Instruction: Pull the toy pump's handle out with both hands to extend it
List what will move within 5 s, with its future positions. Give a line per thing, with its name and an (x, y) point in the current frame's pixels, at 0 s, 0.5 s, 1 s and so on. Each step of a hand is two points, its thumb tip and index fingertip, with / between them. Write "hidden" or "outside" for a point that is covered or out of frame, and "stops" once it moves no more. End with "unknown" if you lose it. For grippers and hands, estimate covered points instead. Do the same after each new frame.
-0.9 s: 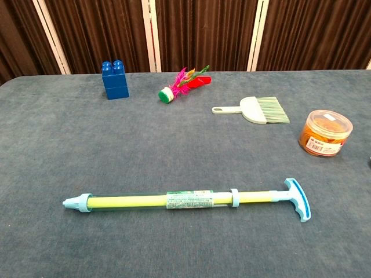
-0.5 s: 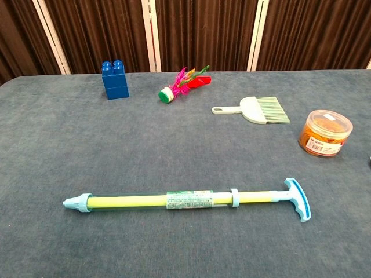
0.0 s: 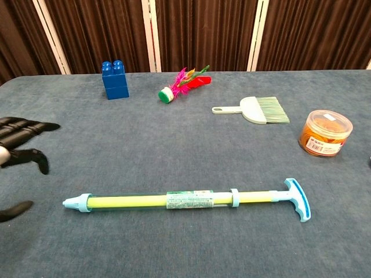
blue and yellow toy pump: (188, 200) (194, 198) (197, 196) (203, 191) (224, 201) (240, 202) (252, 203) (264, 209) (277, 212) (289, 188) (302, 170)
left robot hand: (32, 203)/(46, 173) (89, 216)/(98, 189) (118, 210)/(120, 191) (127, 210)/(129, 189) (143, 217)/(145, 196) (157, 214)/(158, 193) (170, 216)/(171, 196) (180, 219)/(182, 199) (186, 216)/(188, 195) (177, 201)/(178, 179) (159, 191)/(161, 166)
right robot hand: outside outside outside outside outside outside outside (360, 239)/(346, 204) (355, 228)/(369, 213) outside outside

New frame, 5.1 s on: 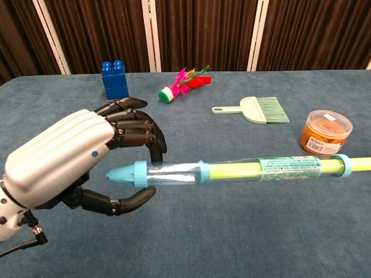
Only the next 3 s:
blue and yellow toy pump: (305, 167) (314, 155) (317, 147) (313, 143) (314, 140) (294, 161) (281, 176)
left robot hand: (155, 189)/(157, 164) (134, 183)/(136, 156) (112, 183)/(118, 159) (101, 181)/(108, 157) (106, 172)/(113, 149) (100, 140)/(110, 101) (65, 125)/(80, 58)

